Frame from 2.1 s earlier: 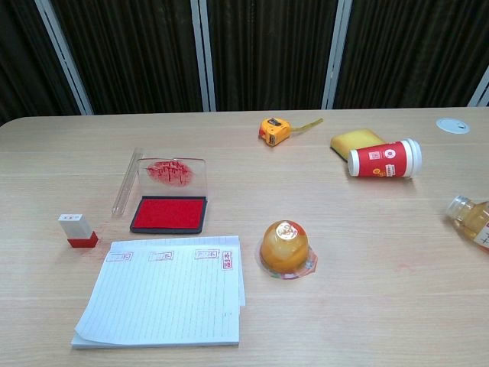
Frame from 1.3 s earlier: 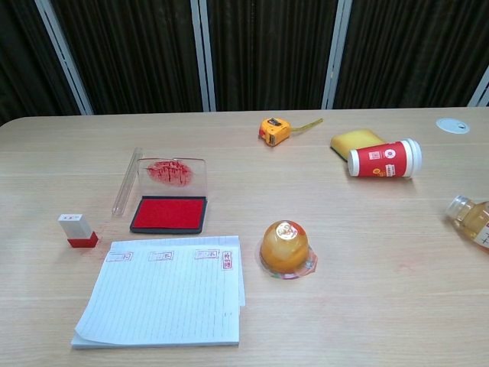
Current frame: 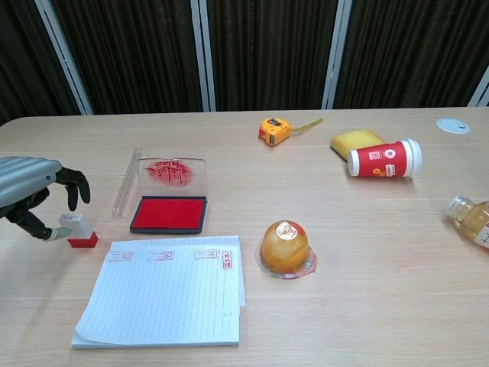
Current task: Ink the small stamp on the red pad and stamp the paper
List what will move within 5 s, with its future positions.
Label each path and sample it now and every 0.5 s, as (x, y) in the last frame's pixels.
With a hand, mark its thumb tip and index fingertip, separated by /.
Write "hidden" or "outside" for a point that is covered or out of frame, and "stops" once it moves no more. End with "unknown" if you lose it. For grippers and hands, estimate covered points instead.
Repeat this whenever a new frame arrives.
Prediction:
small white and red stamp: (79, 231) (79, 231) (79, 231) (79, 231) (83, 216) (142, 169) (162, 187) (161, 201) (162, 204) (161, 205) (163, 190)
left robot hand: (70, 231)/(73, 209) (72, 225)/(70, 210) (74, 229)/(71, 215) (76, 229)/(72, 217) (81, 214)/(76, 201) (140, 165)/(136, 152) (163, 182)/(158, 170) (163, 197)/(157, 185) (166, 203)/(160, 189) (164, 206)/(160, 191) (166, 191)/(162, 175)

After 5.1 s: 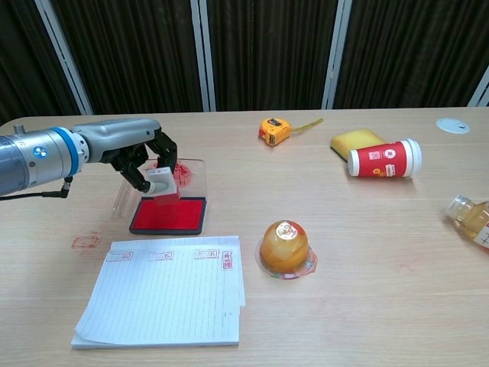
small white and red stamp: (164, 186) (158, 223) (176, 249) (190, 249) (195, 255) (196, 258) (196, 258) (196, 257) (195, 216) (141, 177) (96, 204)
left robot hand: (166, 187)/(162, 171) (158, 224)/(159, 205) (178, 250)/(177, 231) (193, 251)/(190, 233) (198, 257)/(195, 239) (200, 261)/(196, 243) (200, 261)/(196, 244) (198, 260)/(194, 242) (196, 219)/(193, 200) (142, 177)/(138, 158) (97, 204)/(94, 187)

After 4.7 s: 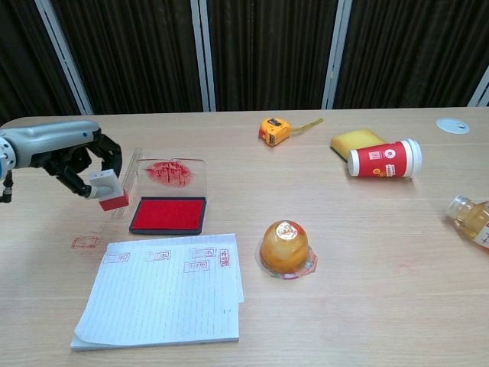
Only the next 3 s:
small white and red stamp: (109, 190) (87, 213) (93, 222) (105, 225) stops
left robot hand: (111, 190)/(107, 173) (89, 213)/(86, 197) (92, 222)/(92, 206) (88, 234)/(96, 209) (53, 191)/(78, 140) outside outside

